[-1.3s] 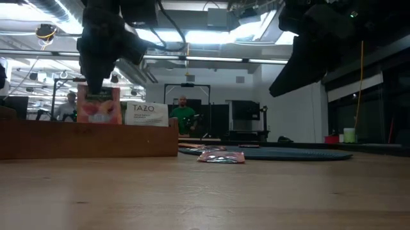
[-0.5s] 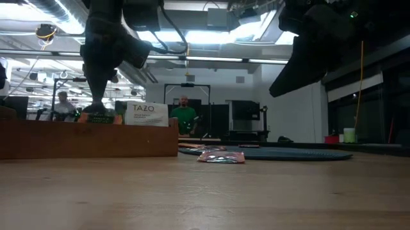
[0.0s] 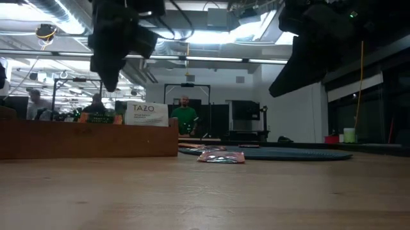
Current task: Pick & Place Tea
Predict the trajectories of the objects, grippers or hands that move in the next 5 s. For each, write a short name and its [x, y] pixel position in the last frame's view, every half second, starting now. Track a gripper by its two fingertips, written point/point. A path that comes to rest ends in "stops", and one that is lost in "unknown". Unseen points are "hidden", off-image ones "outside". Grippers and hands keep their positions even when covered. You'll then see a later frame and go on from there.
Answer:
orange tea packet: [221, 157] [221, 157] [221, 157] [221, 157] [221, 157] [220, 157] [217, 155] [208, 157] [206, 157] [209, 157] [209, 149]
robot's left gripper: [111, 91]/[112, 88] [162, 65]/[163, 61] [180, 115]/[180, 115] [195, 131]/[195, 132] [209, 136]/[209, 137] [206, 158]/[206, 160] [187, 172]/[185, 175] [170, 179]/[166, 182] [166, 180]/[164, 181] [174, 176]/[174, 177] [181, 165]/[181, 166]
robot's right gripper: [271, 93]/[272, 96] [269, 110]/[271, 112] [270, 116]/[272, 118] [264, 116]/[267, 118] [262, 115]/[265, 118] [273, 121]/[275, 125] [267, 119]/[272, 124] [251, 150]/[256, 158] [228, 149]/[240, 166] [221, 147]/[231, 160] [225, 152]/[226, 153]

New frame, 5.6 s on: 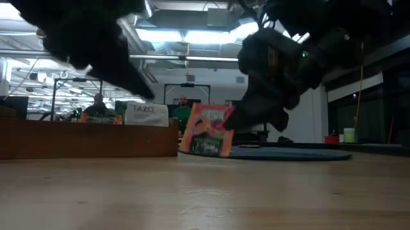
orange tea packet: [208, 130] [212, 48] [209, 5] [210, 1] hidden hidden hidden hidden [201, 7] [179, 36] [146, 60]
robot's left gripper: [154, 99]/[155, 99] [183, 30]/[184, 25] [193, 6]/outside [194, 10]/outside outside outside outside outside outside [169, 26]/[169, 26] [130, 43]/[130, 43]
robot's right gripper: [225, 129]/[225, 129] [226, 52]/[226, 52] [224, 6]/[224, 6] outside outside outside outside outside [224, 17]/[225, 27] [268, 55]/[267, 63] [293, 86]/[293, 91]

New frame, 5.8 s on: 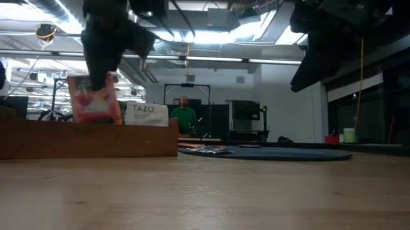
orange tea packet: [100, 134] [100, 134] [101, 134] [103, 134] [103, 134] [103, 134] [103, 134] [98, 134] [89, 134] stops
orange tea packet: [94, 99] [95, 113] [97, 125] [99, 131] [101, 135] [101, 135] [101, 135] [94, 135] [86, 135] stops
wooden tea box: [86, 139] [86, 139] [87, 139] [89, 139] [89, 139] [89, 139] [89, 139] [84, 139] [78, 139] stops
white Tazo tea packet: [146, 127] [146, 127] [147, 127] [149, 127] [149, 127] [149, 127] [149, 127] [143, 127] [134, 127] stops
robot's left gripper: [97, 88]/[97, 88] [99, 108]/[99, 107] [104, 112]/[104, 112] [106, 112]/[106, 109] [148, 55]/[150, 50] [215, 76]/[219, 74] [218, 107]/[220, 107] [196, 142]/[197, 143] [182, 155]/[182, 155] [182, 158]/[182, 158] [188, 159]/[188, 159]
robot's right gripper: [293, 87]/[293, 91] [294, 87]/[294, 92] [295, 88]/[294, 92] [292, 89]/[291, 90] [305, 117]/[307, 120] [282, 112]/[284, 117] [265, 114]/[268, 120] [245, 115]/[249, 121] [243, 114]/[246, 120] [248, 120]/[249, 123] [254, 137]/[246, 128]

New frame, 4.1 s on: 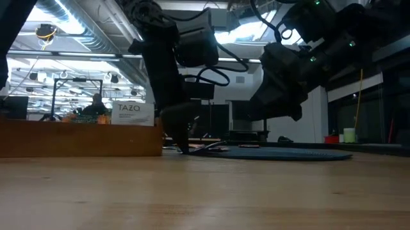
dark green tea packet: [205, 148] [207, 149] [210, 151] [212, 151] [212, 136] [215, 104] [236, 44] [236, 17] [231, 14] [229, 13] [223, 12]
white Tazo tea packet: [133, 127] [133, 127] [131, 126] [128, 126] [125, 126] [119, 126] stops
robot's left gripper: [182, 156]/[182, 156] [182, 158]/[182, 158] [189, 159]/[189, 159] [186, 162]/[186, 162] [186, 153]/[186, 153] [197, 104]/[197, 104] outside [226, 17]/outside [230, 27]/outside [230, 11]/[230, 6] [208, 27]/[208, 26]
robot's right gripper: [243, 114]/[247, 120] [250, 120]/[249, 121] [246, 143]/[239, 132] [224, 153]/[219, 140] [222, 149]/[222, 148] [229, 111]/[229, 111] [270, 24]/[270, 24] [276, 6]/[276, 6] [262, 9]/[262, 9] [250, 12]/[250, 12] [255, 20]/[254, 16]

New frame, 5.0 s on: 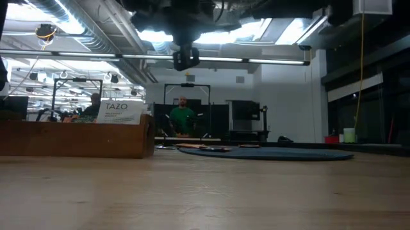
orange tea packet: [85, 134] [85, 134] [85, 134] [85, 134] [85, 134] [84, 134] [83, 134] [83, 134] [83, 134] [83, 134] [99, 134]
orange tea packet: [83, 135] [83, 135] [83, 135] [83, 135] [82, 135] [82, 135] [81, 135] [81, 135] [81, 135] [81, 135] [96, 135]
dark green tea packet: [229, 10] [129, 37] [74, 59] [45, 84] [38, 110] [38, 118] [38, 125] [38, 127] [38, 127] [38, 127] [52, 127]
wooden tea box: [72, 138] [72, 138] [72, 138] [72, 138] [72, 138] [71, 138] [71, 138] [70, 138] [70, 138] [70, 138] [81, 138]
white Tazo tea packet: [118, 126] [118, 126] [118, 126] [118, 126] [118, 126] [117, 126] [116, 126] [115, 126] [115, 126] [115, 126] [137, 126]
robot's left gripper: [211, 26]/[211, 25] [121, 48]/[121, 47] [51, 70]/[51, 70] [32, 88]/[32, 88] [26, 108]/[25, 108] [28, 118]/[24, 117] [44, 102]/[35, 101] [40, 90]/[32, 85] [12, 120]/[12, 120] [21, 116]/[21, 116] [35, 135]/[34, 135]
robot's right gripper: [253, 17]/[252, 13] [278, 62]/[276, 61] [285, 80]/[284, 79] [285, 81]/[283, 80] [277, 81]/[277, 80] stops

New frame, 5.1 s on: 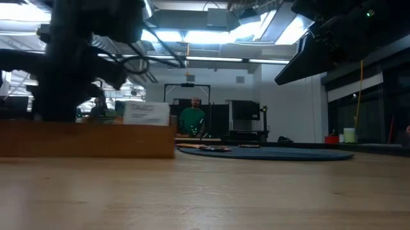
orange tea packet: [104, 134] [117, 134] stops
orange tea packet: [101, 135] [114, 135] stops
dark green tea packet: [56, 127] [66, 126] stops
wooden tea box: [85, 139] [98, 139] stops
white Tazo tea packet: [145, 127] [159, 127] stops
robot's left gripper: [56, 138]/[56, 138] [73, 125]/[73, 125] [144, 50]/[144, 50] [171, 63]/[171, 63] [197, 83]/[197, 83] [200, 106]/[200, 106] [203, 121]/[203, 121] [201, 143]/[201, 143] [201, 152]/[201, 152] [199, 153]/[199, 153] [195, 137]/[195, 137]
robot's right gripper: [277, 83]/[276, 82] [268, 84]/[267, 84] [247, 94]/[248, 95] [240, 101]/[242, 104] [232, 111]/[236, 114] [232, 108]/[239, 115] [227, 125]/[238, 135] [224, 131]/[235, 140] [223, 130]/[234, 139] [218, 139]/[228, 149] [221, 141]/[222, 142]

